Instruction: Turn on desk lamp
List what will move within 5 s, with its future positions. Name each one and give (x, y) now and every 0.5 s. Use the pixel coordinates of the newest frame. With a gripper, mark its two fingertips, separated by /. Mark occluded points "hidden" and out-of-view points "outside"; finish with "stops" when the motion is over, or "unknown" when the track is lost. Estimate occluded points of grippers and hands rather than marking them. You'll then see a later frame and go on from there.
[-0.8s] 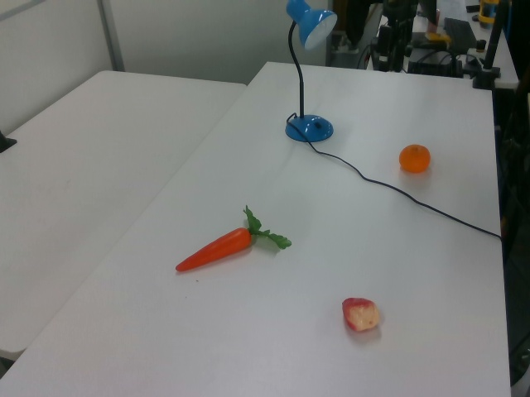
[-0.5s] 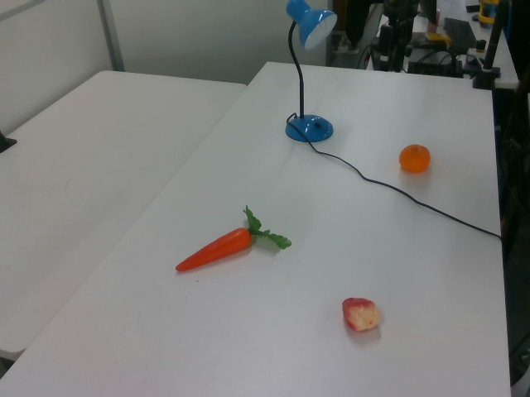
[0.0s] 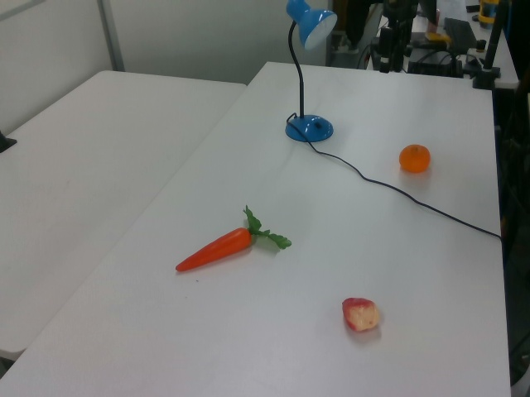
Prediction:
gripper: (397, 64)/(385, 72) (391, 71)/(390, 72) (383, 68)/(382, 68) (363, 71)/(363, 71) (347, 89)/(346, 89) (335, 103)/(334, 103) (327, 109)/(326, 109) (319, 113)/(319, 113) (317, 118)/(316, 118) stops

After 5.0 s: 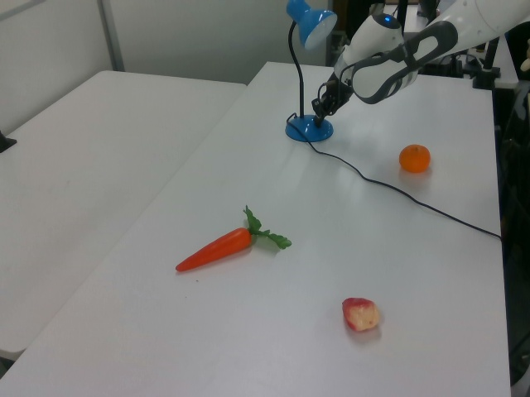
gripper: (317, 122)/(317, 122) (317, 121)/(317, 121) (317, 122)/(316, 122) (316, 122)/(316, 122) (314, 122)/(314, 122) (314, 121)/(314, 121) (319, 106)/(319, 106) (341, 100)/(340, 100) (369, 102)/(366, 103) (391, 85)/(383, 90) (401, 67)/(390, 75)

